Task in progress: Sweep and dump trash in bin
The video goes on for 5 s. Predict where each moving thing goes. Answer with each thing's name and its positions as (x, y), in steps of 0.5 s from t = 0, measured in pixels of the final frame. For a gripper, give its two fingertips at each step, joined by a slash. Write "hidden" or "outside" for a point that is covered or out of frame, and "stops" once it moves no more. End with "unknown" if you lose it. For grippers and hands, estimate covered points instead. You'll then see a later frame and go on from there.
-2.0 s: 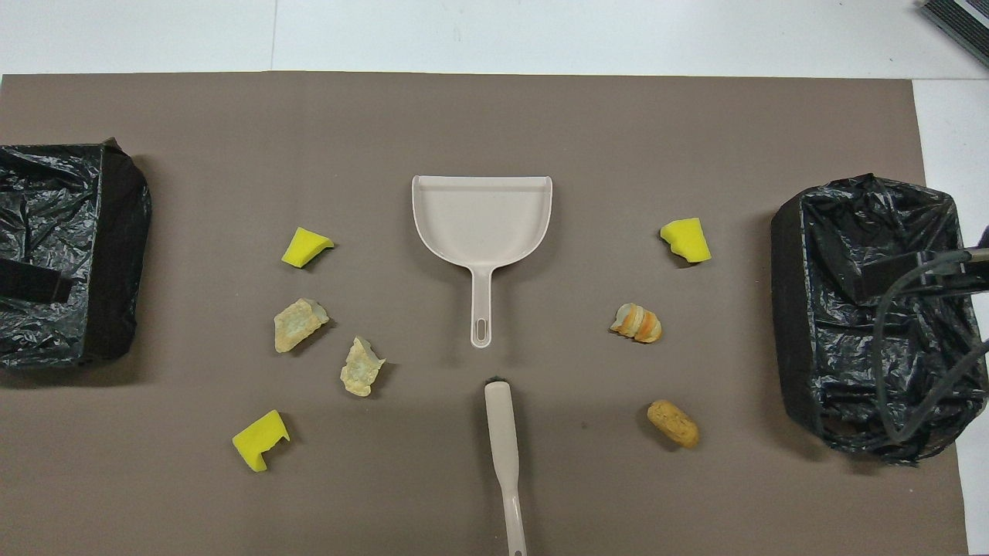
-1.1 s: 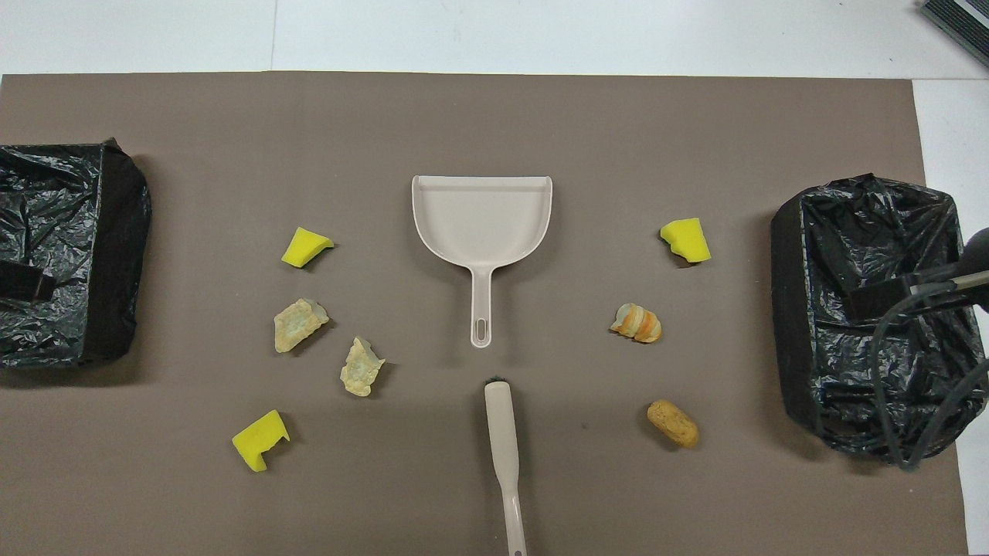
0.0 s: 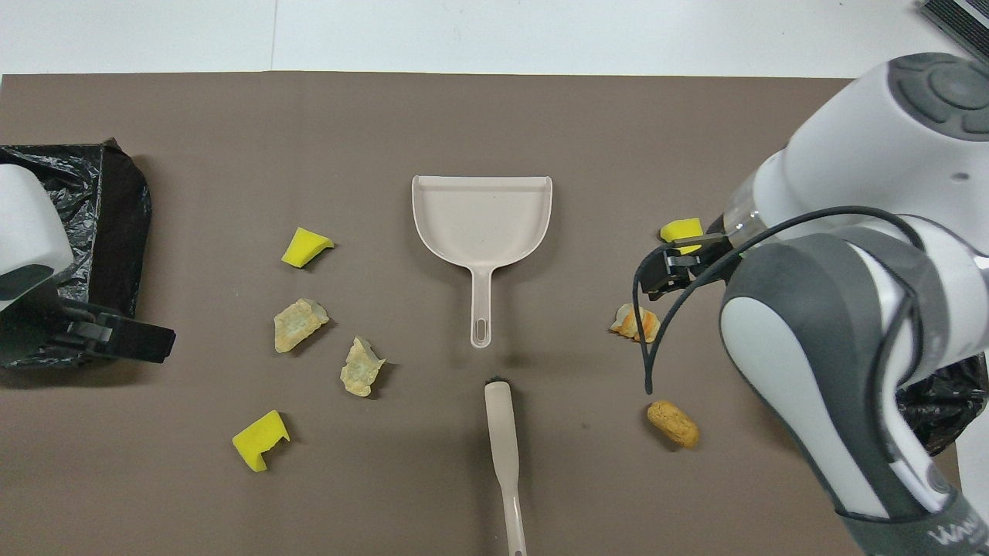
beige dustpan: (482, 247) (482, 247) (482, 247) (482, 247) (479, 245) (500, 228) (551, 202) (605, 210) (620, 266) (601, 295) (579, 306)
beige hand brush: (505, 468) (505, 468) (505, 468) (505, 468) (505, 468) (505, 468) (505, 468) (505, 468) (505, 468) (504, 472) (449, 440)
robot's left gripper: (164, 343)/(70, 321) (156, 340)/(64, 320) (132, 340)/(39, 326) (180, 353)/(93, 334) (255, 384)/(174, 357) (321, 412)/(248, 383) (450, 464)/(382, 441) (525, 505)/(463, 498) (537, 508)/(483, 504) (514, 513)/(497, 511) (469, 478)/(451, 476)
robot's right gripper: (717, 285)/(647, 291) (609, 286)/(543, 286) (524, 298)/(463, 297) (501, 306)/(458, 308) (490, 315)/(463, 317) (512, 289)/(492, 290) (611, 252)/(593, 261) (709, 250)/(700, 268) (719, 269)/(716, 290) (699, 288)/(698, 309) (681, 284)/(682, 305)

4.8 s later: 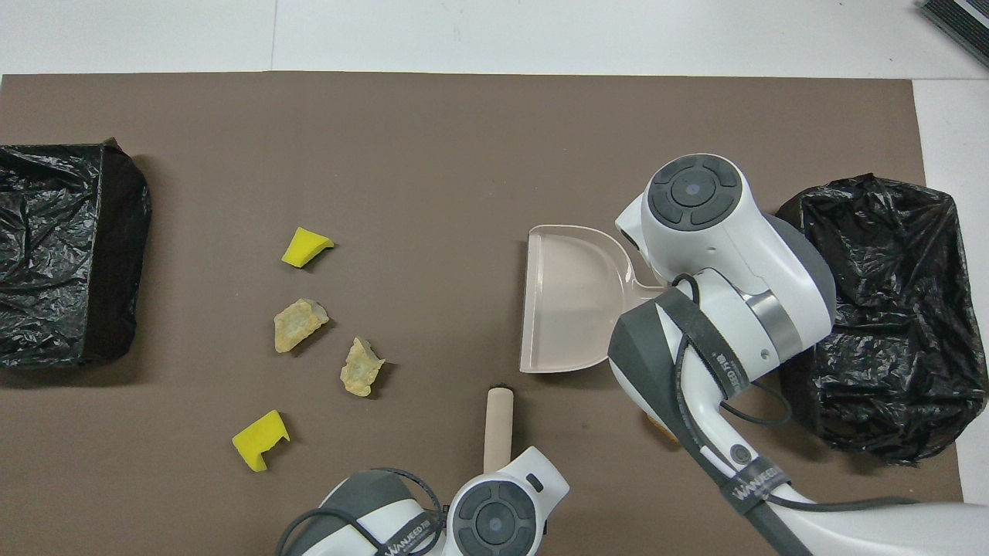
beige dustpan: (593, 300) (561, 315) (530, 330) (508, 340) stops
beige hand brush: (494, 479) (388, 389) (290, 303) (231, 238) (227, 222) (251, 273) (271, 293) (229, 329) (170, 396) (183, 450) (237, 436)
small yellow sponge wedge: (306, 247) (306, 247) (306, 247) (306, 247) (307, 250) (318, 268) (350, 288) (365, 293) stops
notched yellow sponge piece: (260, 440) (260, 440) (260, 440) (260, 440) (260, 440) (260, 440) (260, 440) (260, 440) (260, 440) (260, 440) (281, 426)
robot's left gripper: (503, 517)/(486, 516) (392, 411)/(375, 408) (265, 342)/(250, 332) (201, 252)/(190, 238) (190, 242)/(184, 227) (216, 297)/(211, 282) (274, 322)/(264, 309) (202, 359)/(186, 350) (162, 428)/(141, 429) (206, 473)/(187, 481) (267, 461)/(251, 472)
robot's right gripper: (692, 285)/(692, 306) (666, 284)/(667, 305) (615, 304)/(618, 325) (594, 316)/(597, 336) stops

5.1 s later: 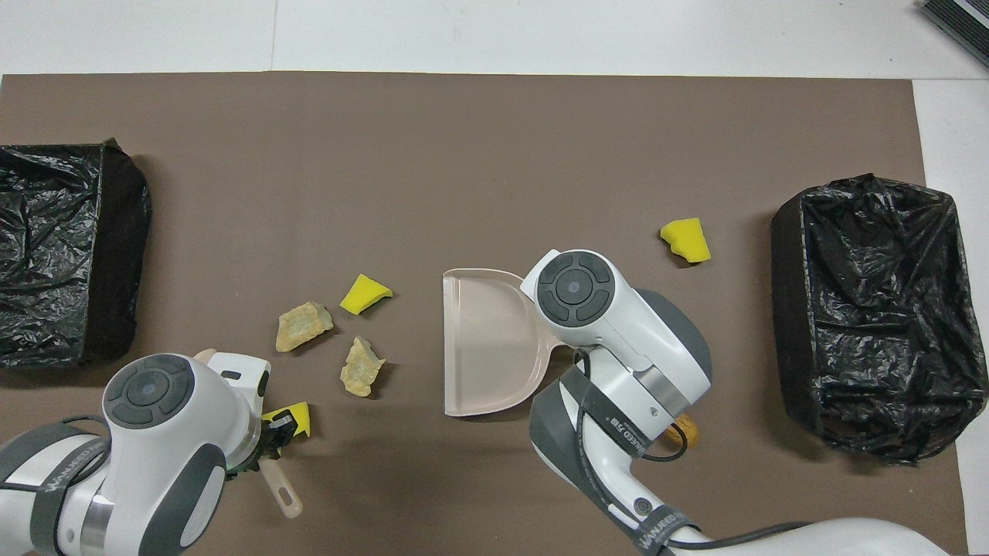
beige hand brush: (246, 432) (271, 395) (286, 381) (274, 426) (298, 404) (369, 402) (446, 402) (430, 372) (352, 313) (298, 270) (339, 289)
small yellow sponge wedge: (365, 293) (365, 293) (365, 293) (367, 292) (380, 282) (390, 277) (399, 273) (400, 272) (400, 272) (400, 272) (413, 272)
notched yellow sponge piece: (284, 423) (295, 412) (304, 402) (309, 398) (326, 387) (397, 383) (477, 379) (491, 377) stops
pale bread chunk: (304, 326) (310, 321) (314, 317) (316, 314) (328, 300) (345, 292) (363, 285) (366, 284) (366, 284) (366, 284) (389, 293)
ragged pale food scrap: (362, 366) (362, 366) (362, 366) (362, 366) (364, 366) (421, 354) (484, 339) (498, 337) stops
robot's left gripper: (271, 451)/(256, 461) (297, 400)/(282, 410) (304, 394)/(288, 403) (283, 463)/(265, 469) (304, 435)/(286, 437) (379, 427)/(362, 429) (461, 434)/(444, 435) (464, 414)/(446, 416) (348, 341)/(331, 339) (286, 296)/(271, 290) (322, 314)/(309, 308)

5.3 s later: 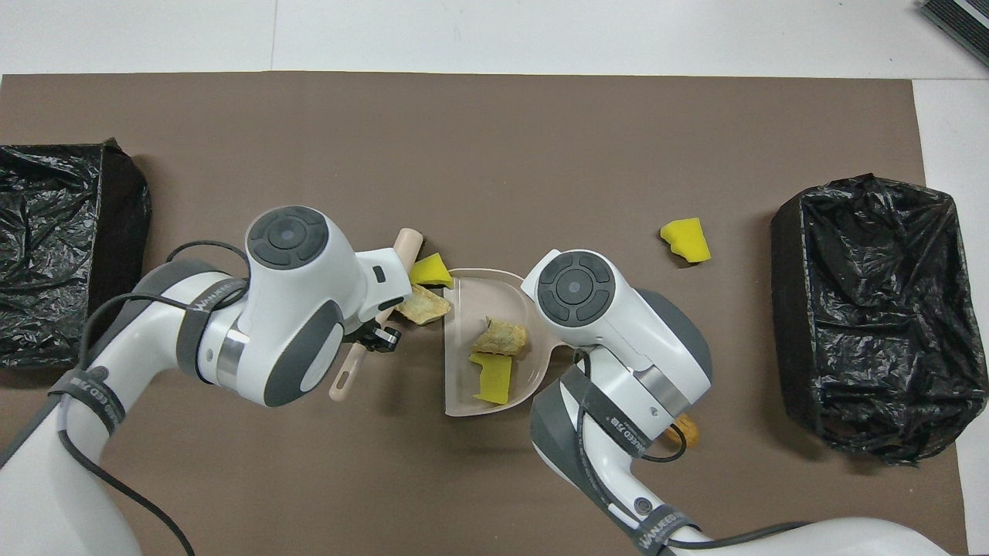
beige dustpan: (513, 341) (513, 341) (516, 337) (518, 319) (523, 322) (525, 331) (525, 332) (525, 332) (531, 321) (563, 286) (654, 247)
beige hand brush: (377, 312) (438, 381) (431, 352) (424, 352) (405, 348) (431, 364) (459, 389) (459, 402) (400, 399) (361, 407) (383, 434)
small yellow sponge wedge: (430, 272) (494, 301) (501, 295) (504, 279) (508, 282) (518, 291) (521, 293) (518, 291) (521, 276) (550, 239) (637, 199)
notched yellow sponge piece: (491, 377) (505, 376) (503, 371) (499, 355) (504, 357) (512, 366) (516, 372) (516, 373) (517, 360) (547, 326) (634, 291)
pale bread chunk: (422, 304) (492, 333) (481, 328) (465, 301) (460, 302) (482, 317) (498, 326) (492, 323) (489, 311) (515, 278) (599, 238)
ragged pale food scrap: (499, 337) (519, 335) (519, 330) (516, 320) (521, 322) (529, 330) (535, 334) (533, 333) (536, 322) (567, 288) (655, 251)
robot's left gripper: (372, 342)/(357, 336) (430, 412)/(414, 407) (433, 378)/(415, 377) (431, 381)/(414, 381) (414, 381)/(397, 382) (428, 380)/(412, 380) (477, 421)/(459, 420) (466, 432)/(448, 431) (431, 434)/(412, 434) (373, 436)/(352, 439) (384, 459)/(364, 462)
robot's right gripper: (601, 321)/(603, 341) (601, 321)/(603, 341) (607, 319)/(608, 339) (605, 310)/(605, 330) (609, 306)/(608, 326) (616, 316)/(618, 336) (617, 317)/(618, 337) (617, 317)/(618, 336) (621, 310)/(622, 330) (653, 265)/(655, 285) (752, 227)/(755, 249)

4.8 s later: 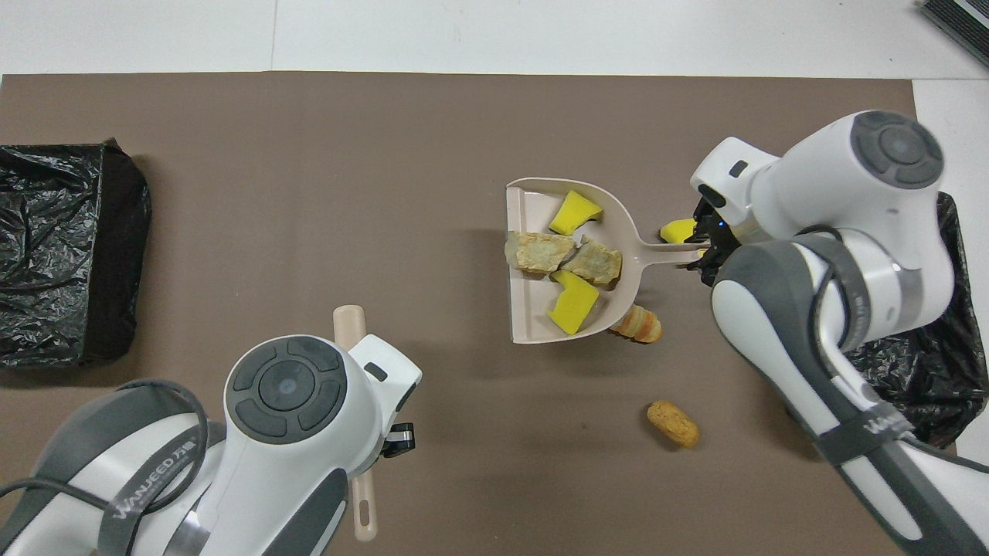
beige dustpan: (589, 259) (740, 229) (894, 256) (950, 297) (976, 325) (950, 297) (842, 234) (716, 200) (602, 197) (520, 223) (488, 238)
beige hand brush: (357, 420) (418, 452) (486, 509) (489, 508) (488, 497) stops
small yellow sponge wedge: (575, 212) (719, 182) (874, 208) (913, 247) (875, 261) (872, 264) (875, 263) hidden hidden (875, 263) (875, 263)
notched yellow sponge piece: (573, 301) (714, 277) (870, 301) (910, 335) (861, 365) (861, 365) (861, 365) hidden (861, 365) stops
pale bread chunk: (538, 252) (680, 219) (833, 245) (862, 288) (830, 295) (827, 295) (827, 295) hidden hidden (827, 295) (827, 295)
ragged pale food scrap: (593, 263) (737, 236) (896, 262) (931, 295) (869, 301) (878, 304) (878, 304) hidden hidden (878, 304) (878, 304)
robot's left gripper: (371, 451)/(350, 454) (431, 489)/(412, 492) outside (502, 549)/(485, 551) (513, 521)/(455, 525) (398, 386)/(330, 386) (193, 303)/(111, 296) (136, 263)/(47, 252) (137, 257)/(47, 246) (140, 261)/(50, 249) (128, 259)/(38, 249)
robot's right gripper: (694, 240)/(697, 262) (849, 222)/(851, 244) outside outside outside outside (977, 264)/(968, 287) (821, 268)/(803, 285) (658, 279)/(637, 288) (536, 301)/(516, 304) (484, 309)/(464, 309)

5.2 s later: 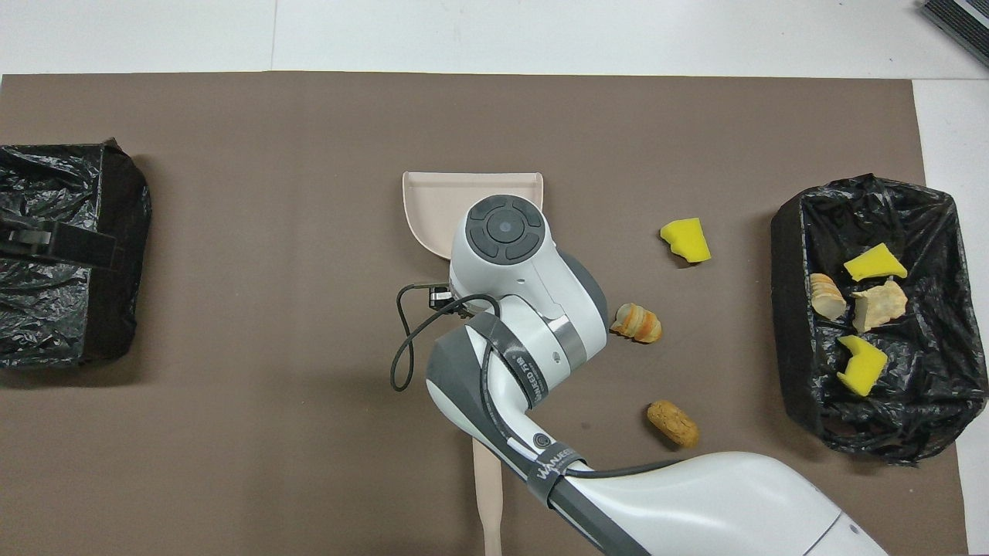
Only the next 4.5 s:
beige hand brush: (488, 497) (488, 497) (488, 497) (488, 497) (489, 497) (506, 493) (554, 476) (670, 389) (733, 317) (768, 271)
robot's left gripper: (110, 258)/(19, 249) (117, 259)/(26, 248) (115, 259)/(23, 248) (99, 263)/(4, 252) (194, 290)/(107, 272) (362, 308)/(289, 294) (467, 316)/(404, 308) (496, 312)/(439, 306) (494, 291)/(443, 289) (478, 288)/(459, 287)
robot's right gripper: (485, 310)/(464, 310) (522, 330)/(462, 331) (546, 424)/(481, 427) (534, 513)/(472, 519) (524, 541)/(475, 548) (506, 544)/(490, 546) (562, 520)/(545, 519) (676, 421)/(658, 419) (750, 343)/(731, 345) (788, 300)/(768, 304)

